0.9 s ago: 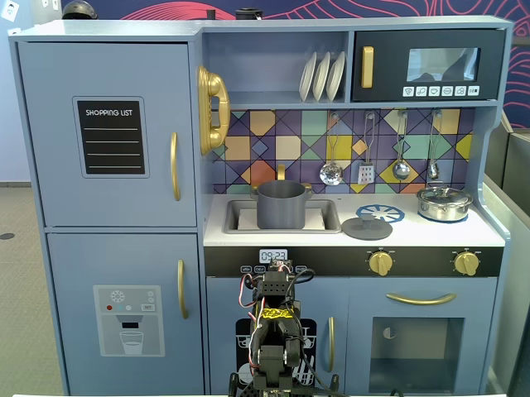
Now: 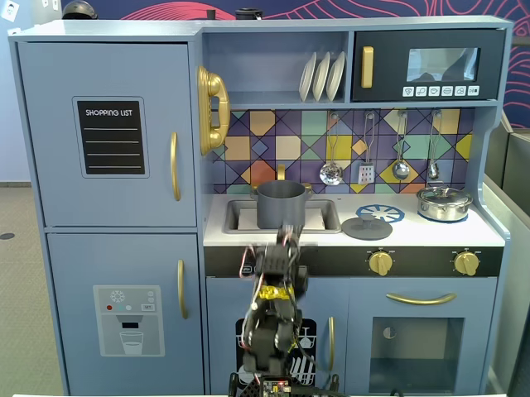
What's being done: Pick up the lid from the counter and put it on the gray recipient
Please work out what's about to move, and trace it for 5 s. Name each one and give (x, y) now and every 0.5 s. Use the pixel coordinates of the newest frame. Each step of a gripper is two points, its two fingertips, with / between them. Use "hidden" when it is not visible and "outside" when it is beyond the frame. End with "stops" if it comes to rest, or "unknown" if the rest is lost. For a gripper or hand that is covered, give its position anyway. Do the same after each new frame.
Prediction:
gray pot lid: (367, 227) (367, 227) (367, 227) (367, 227) (367, 227) (369, 227) (373, 228) (325, 200) (287, 179) (283, 183) (281, 186)
black robot gripper: (294, 261)/(287, 261) (329, 241)/(317, 242) (358, 228)/(342, 230) (375, 225)/(355, 226) (382, 222)/(362, 222) (378, 219)/(364, 220) (374, 219)/(367, 220) (328, 190)/(320, 191) (291, 168)/(283, 168) (288, 173)/(279, 173) (286, 177)/(276, 177)

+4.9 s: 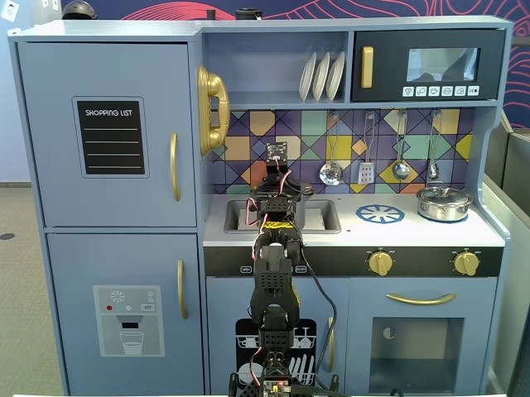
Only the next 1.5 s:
black robot gripper: (286, 177)/(277, 177) (289, 179)/(275, 178) (291, 192)/(274, 191) (285, 246)/(276, 246)

